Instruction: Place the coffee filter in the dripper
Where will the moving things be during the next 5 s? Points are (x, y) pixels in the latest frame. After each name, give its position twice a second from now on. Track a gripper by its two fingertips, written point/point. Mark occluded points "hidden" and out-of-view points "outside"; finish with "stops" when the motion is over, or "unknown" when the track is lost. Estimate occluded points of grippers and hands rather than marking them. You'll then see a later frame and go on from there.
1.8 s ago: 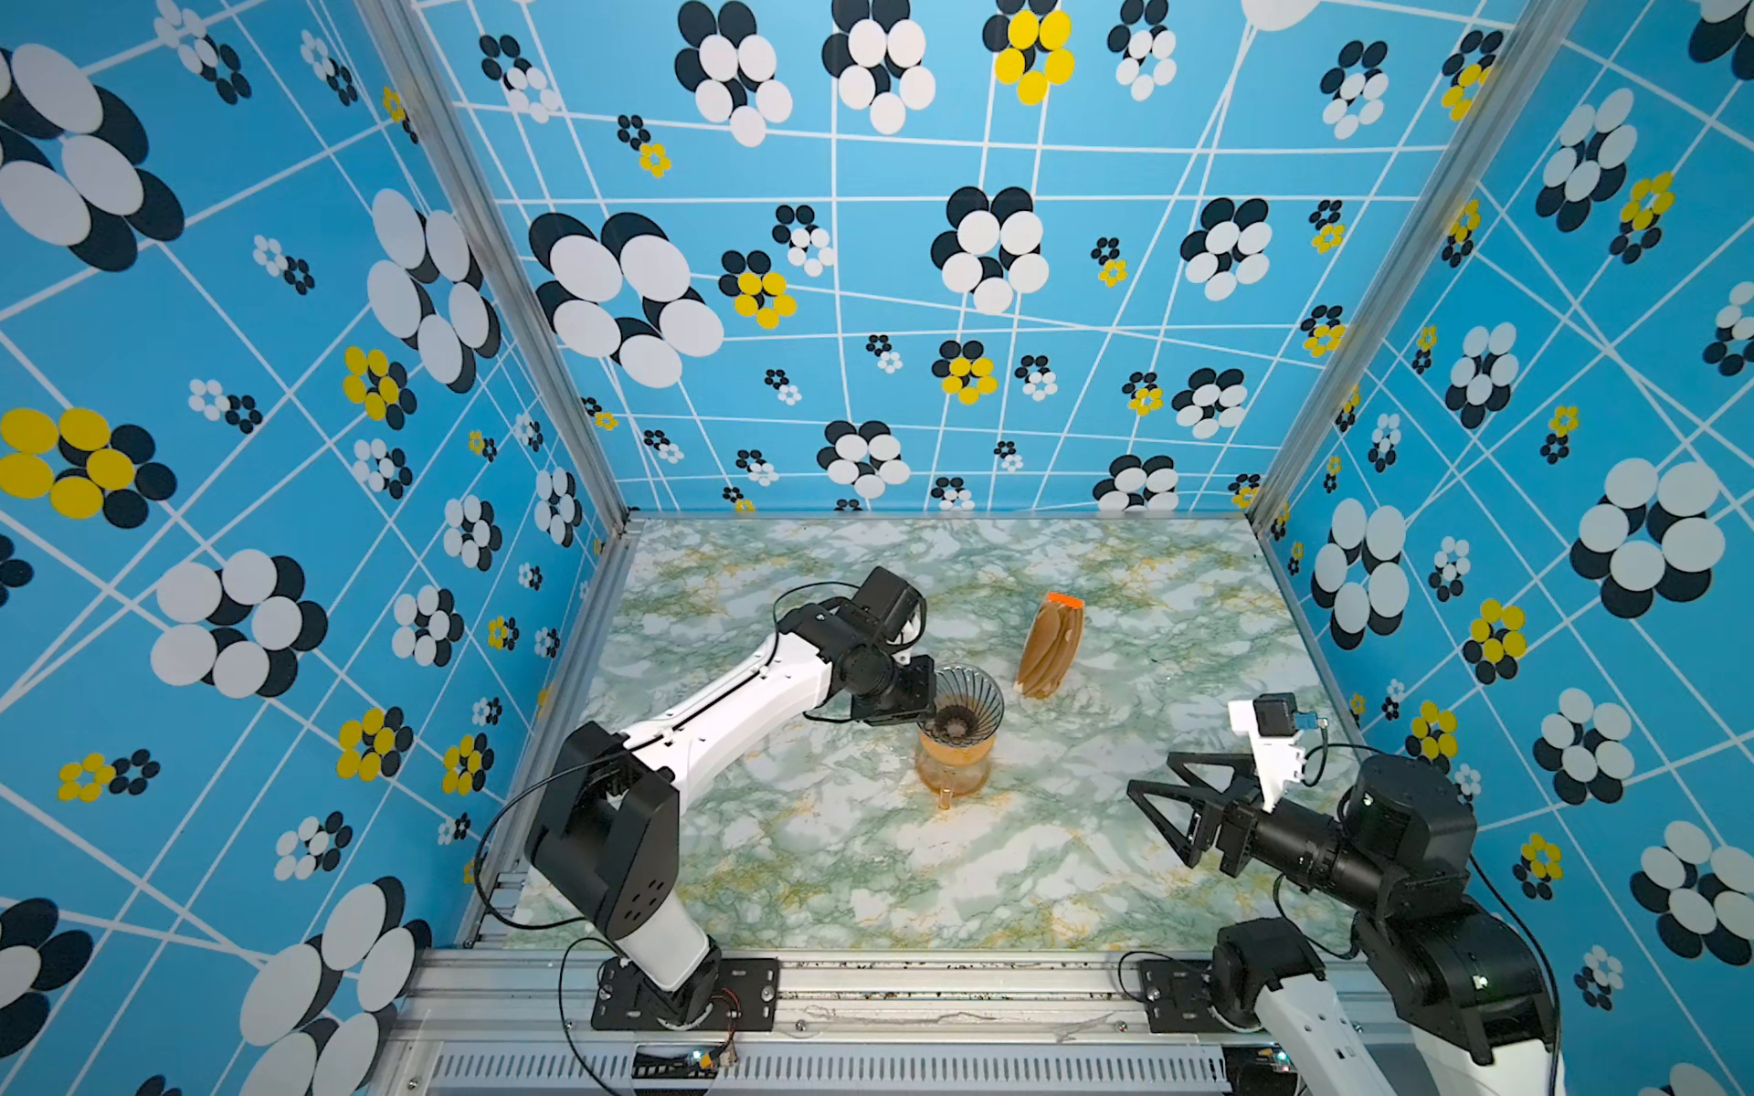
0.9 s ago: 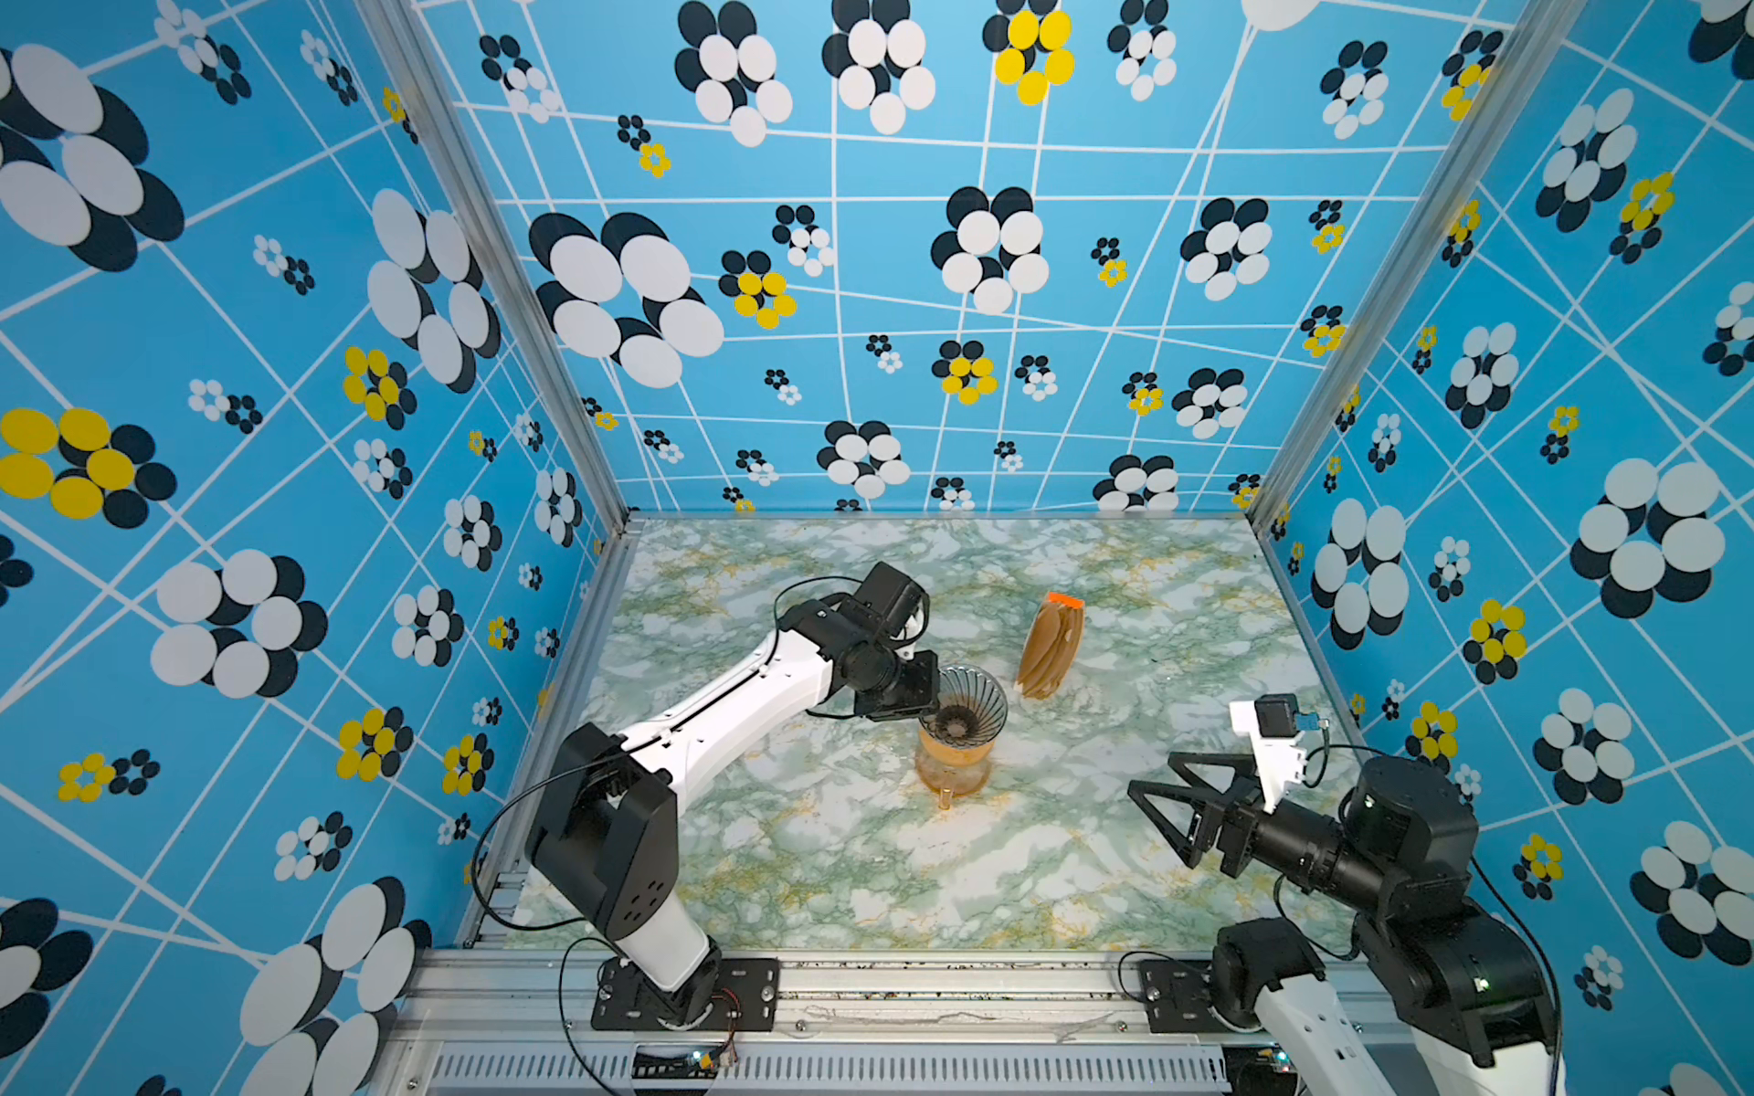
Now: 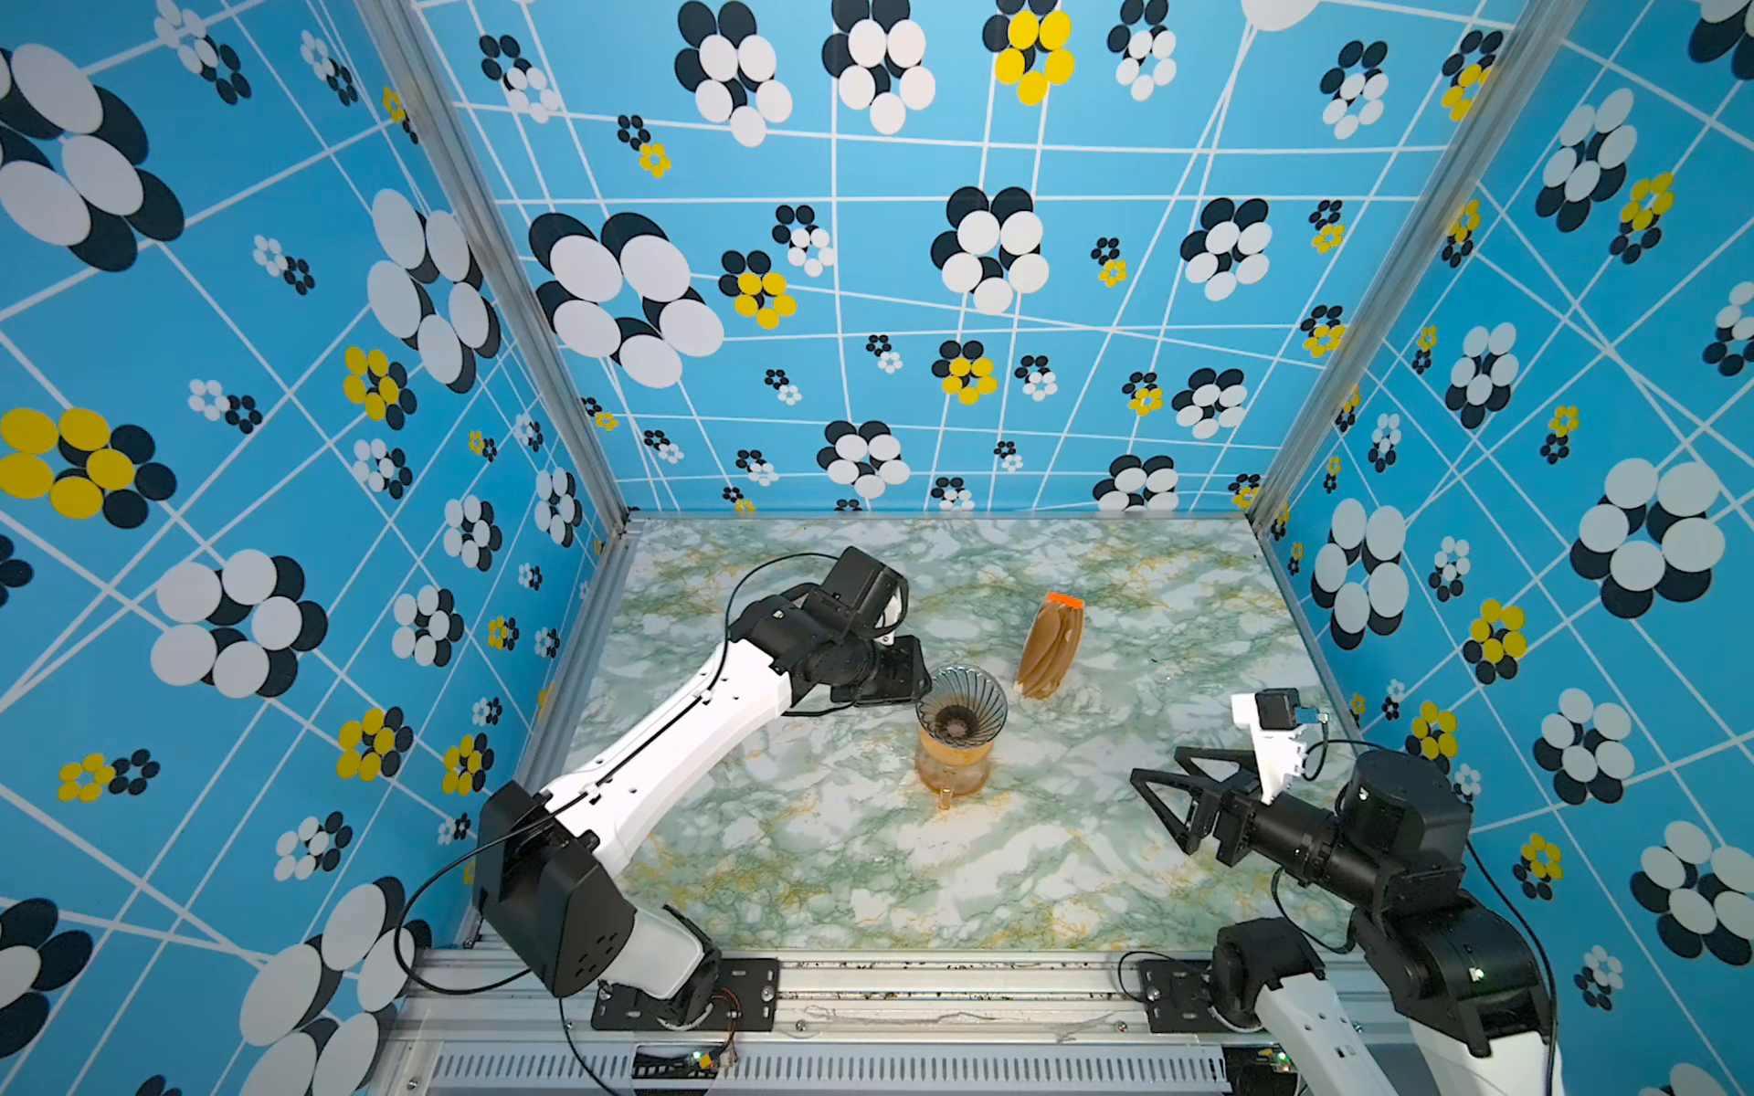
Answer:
robot's left gripper: (904, 689)/(931, 686) (937, 626)/(963, 629) (953, 623)/(987, 637) (935, 631)/(990, 671) (914, 626)/(973, 670) stops
robot's right gripper: (1134, 774)/(1176, 754) (1141, 756)/(1190, 745) (1144, 704)/(1180, 710) (1123, 644)/(1149, 650) (1079, 615)/(1092, 616) (1064, 609)/(1074, 609) (1055, 613)/(1066, 613) (1052, 614)/(1062, 614) (1050, 613)/(1057, 613) (1052, 612)/(1055, 612) (1070, 589)/(1072, 589)

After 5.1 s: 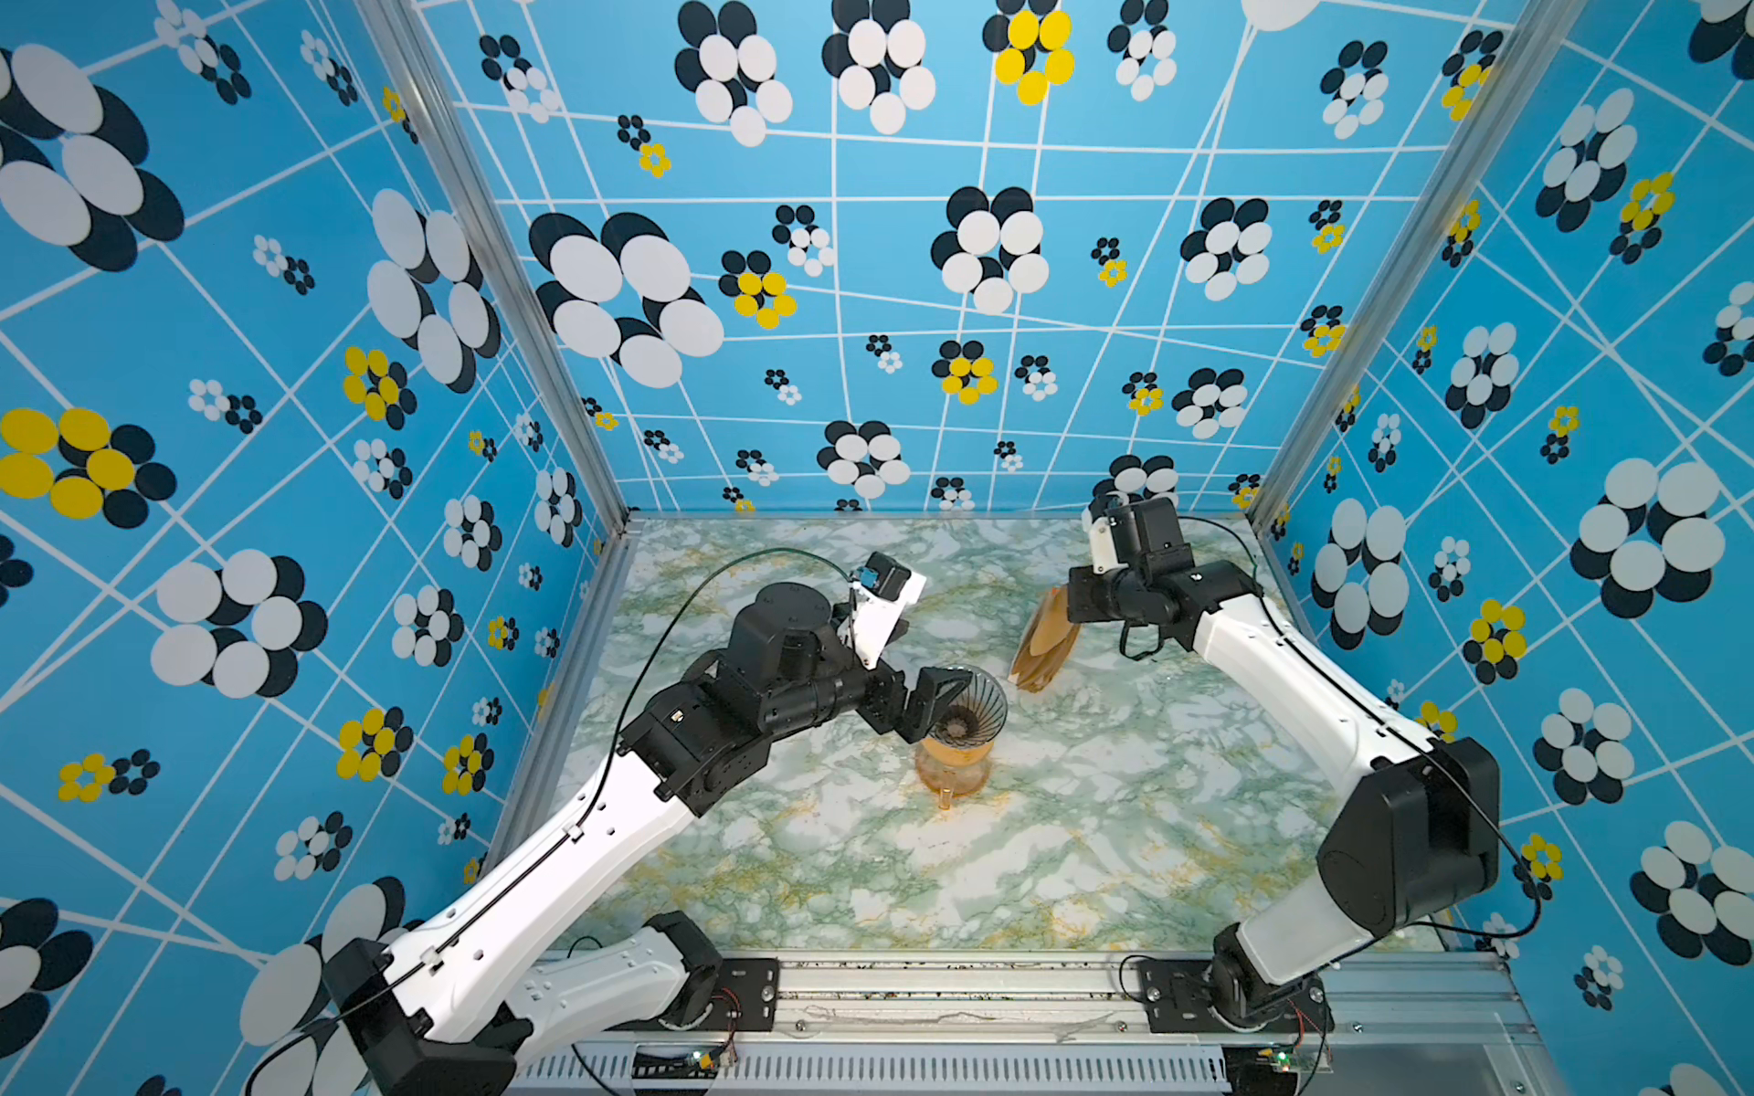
brown paper coffee filter: (1052, 636) (1063, 641) (1052, 684) (1014, 718) (981, 715) (970, 701) stops
robot's left gripper: (910, 628)/(970, 677) (904, 630)/(964, 681) (901, 642)/(956, 703) (898, 661)/(950, 724) (902, 661)/(954, 722) (903, 661)/(955, 719) (896, 656)/(953, 703) (872, 644)/(942, 668) (880, 666)/(952, 673) (887, 675)/(958, 677) (892, 682)/(962, 685)
robot's right gripper: (1074, 590)/(1076, 590) (1084, 605)/(1086, 605) (1070, 648)/(1072, 648) (1020, 676)/(1022, 675) (992, 675)/(994, 674) (984, 675)/(997, 670) (967, 671)/(1018, 651) (1027, 661)/(1095, 643) (1023, 641)/(1095, 630) (1012, 650)/(1084, 645) (990, 667)/(1058, 663)

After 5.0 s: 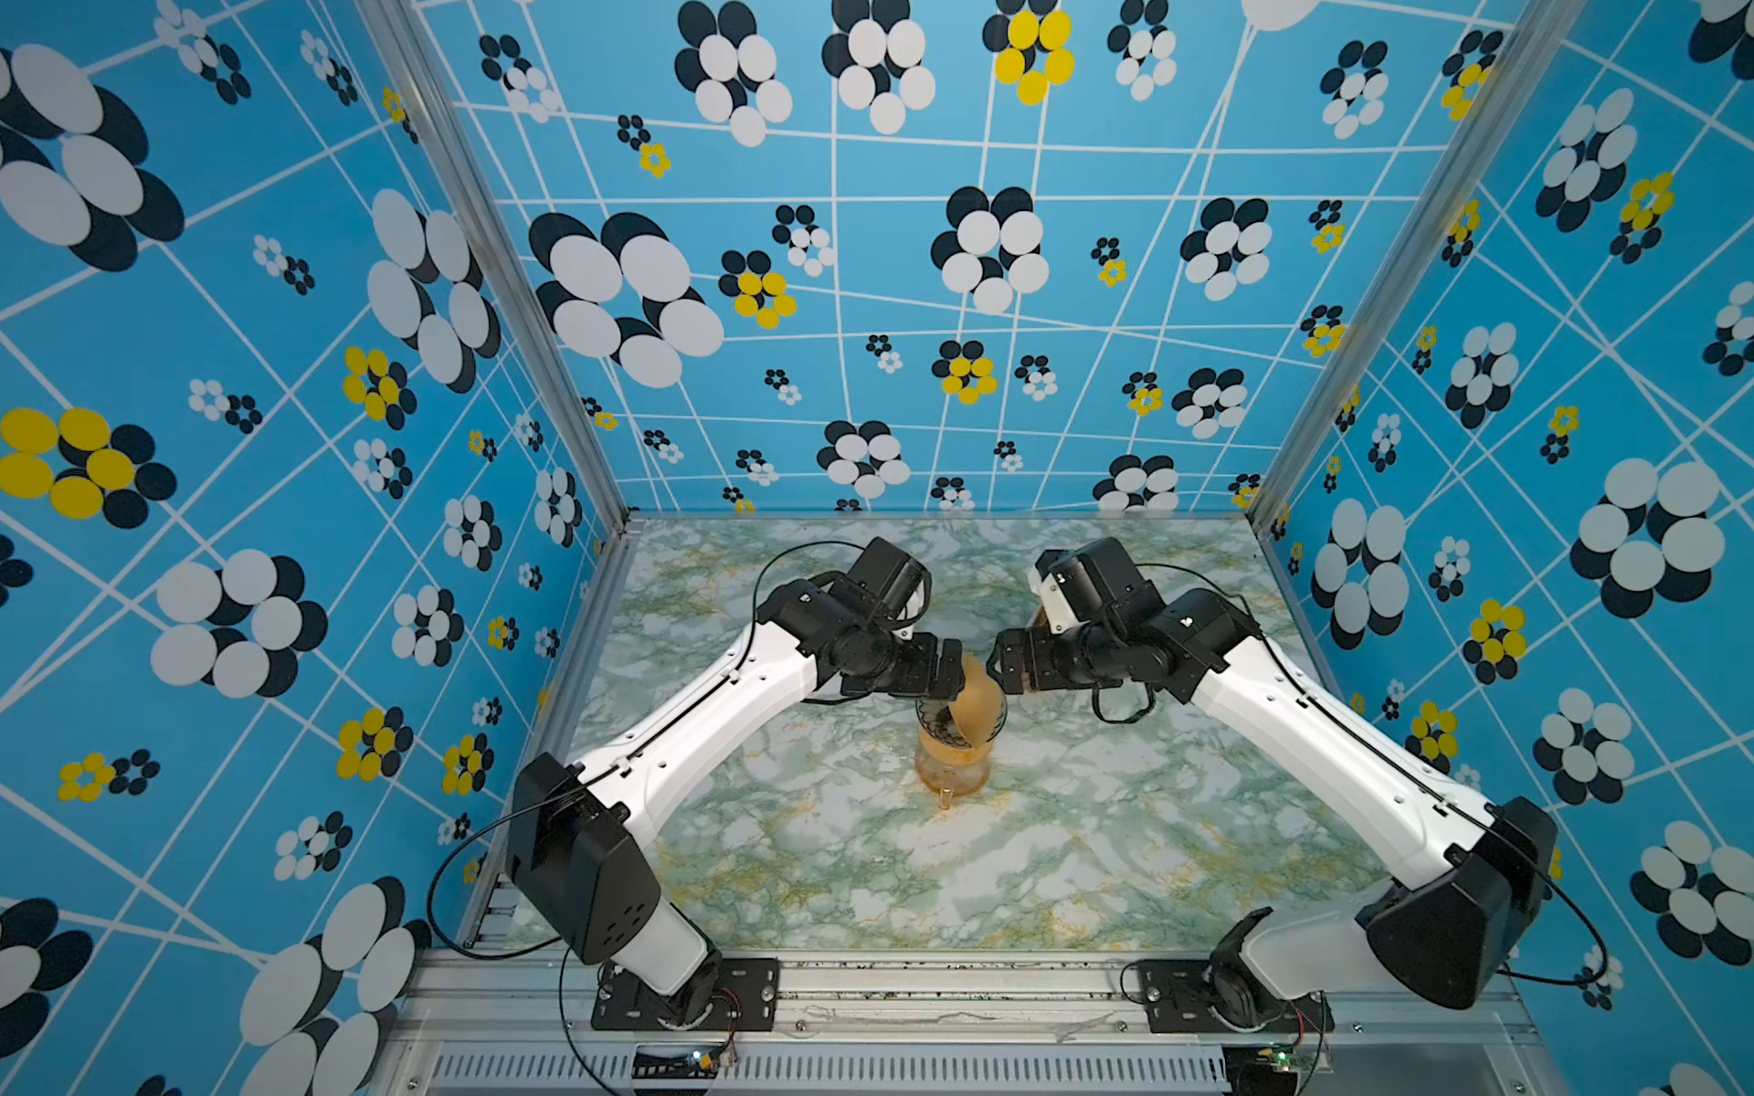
robot's right gripper: (990, 667)/(1058, 663) (987, 690)/(1055, 686) (978, 693)/(1045, 693) (972, 697)/(1039, 698) (970, 703)/(1037, 703) (968, 707)/(1034, 707) (967, 709)/(1034, 709) (967, 711)/(1034, 710) (967, 710)/(1034, 710) (957, 700)/(1021, 700) (954, 707)/(1017, 708)

